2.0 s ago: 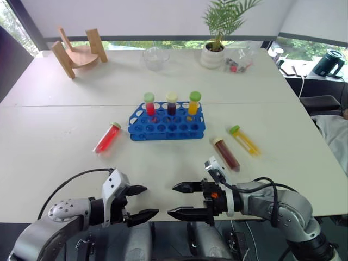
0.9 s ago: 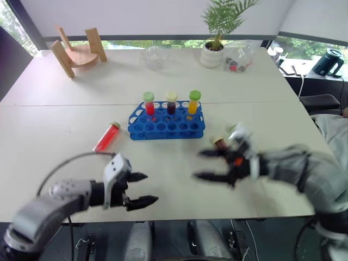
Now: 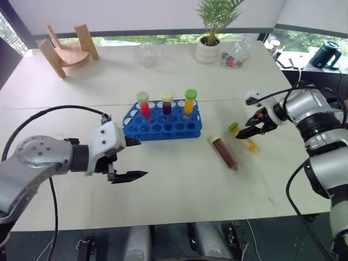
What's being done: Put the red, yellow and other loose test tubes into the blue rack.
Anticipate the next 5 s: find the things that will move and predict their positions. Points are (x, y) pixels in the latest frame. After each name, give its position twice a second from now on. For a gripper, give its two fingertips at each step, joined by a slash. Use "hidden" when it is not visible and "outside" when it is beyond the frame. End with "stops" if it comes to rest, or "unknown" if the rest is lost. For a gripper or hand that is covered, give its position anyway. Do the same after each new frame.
yellow test tube with green cap: (244, 138) (232, 118) (203, 102) (191, 108) (188, 112) (188, 116) (187, 120) hidden hidden hidden hidden
brown test tube with cream cap: (225, 153) (220, 151) (220, 152) (222, 152) hidden hidden (220, 151) (196, 135) (172, 119) (158, 103) (160, 108)
left gripper: (141, 143)/(148, 172) (130, 136)/(139, 162) (121, 132)/(132, 155) (118, 133)/(129, 154) (125, 135)/(133, 157) (135, 137)/(141, 162) (146, 141)/(150, 171) (133, 137)/(140, 163) (120, 134)/(129, 156) (110, 133)/(121, 152) (112, 135)/(123, 154)
right gripper: (245, 125)/(235, 137) (228, 110)/(222, 119) (205, 92)/(194, 99) (196, 98)/(184, 102) (201, 107)/(189, 113) (214, 118)/(202, 128) (220, 134)/(208, 142) (198, 120)/(185, 129) (175, 107)/(162, 116) (162, 92)/(149, 100) (163, 98)/(150, 105)

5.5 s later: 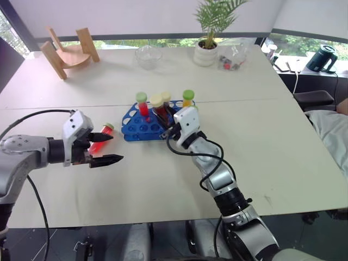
brown test tube with cream cap: (162, 113) (163, 116) (167, 121) (165, 121) (166, 121) (167, 121) (168, 121) (171, 120) stops
red test tube with green cap: (101, 139) (101, 139) (101, 139) (101, 139) (101, 139) (101, 139) (89, 112) (96, 84) (132, 105) (138, 108) (145, 110)
left gripper: (114, 137)/(124, 157) (115, 137)/(124, 157) (110, 134)/(122, 153) (99, 121)/(112, 137) (102, 129)/(110, 139) (105, 136)/(108, 141) (92, 108)/(97, 112) (95, 79)/(103, 82) (126, 99)/(137, 102) (133, 102)/(144, 105) (140, 104)/(151, 109)
right gripper: (164, 104)/(152, 110) (169, 109)/(153, 115) (177, 108)/(151, 123) (174, 94)/(151, 117) (168, 108)/(151, 136) (162, 122)/(152, 155) (173, 120)/(163, 151) (186, 121)/(179, 148) (185, 116)/(179, 143) (183, 116)/(175, 142) (181, 115)/(172, 140)

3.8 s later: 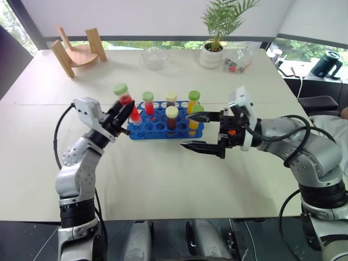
red test tube with green cap: (129, 104) (135, 107) (142, 109) (147, 111) (151, 111) (149, 112) (150, 113) (149, 113) (147, 114) (148, 114) (149, 118)
left gripper: (123, 98)/(134, 100) (130, 101)/(141, 104) (137, 103)/(148, 107) (143, 105)/(154, 110) (143, 104)/(157, 110) (143, 107)/(155, 112) (146, 108)/(157, 113) (144, 107)/(156, 112) (142, 108)/(154, 113) (144, 109)/(155, 114) (142, 111)/(158, 119)
right gripper: (186, 116)/(180, 144) (184, 116)/(177, 142) (182, 116)/(173, 141) (181, 116)/(171, 140) (178, 117)/(168, 141) (177, 117)/(166, 140) (176, 116)/(164, 139) (174, 116)/(161, 139) (169, 120)/(156, 141) (166, 122)/(152, 142) (166, 122)/(152, 142)

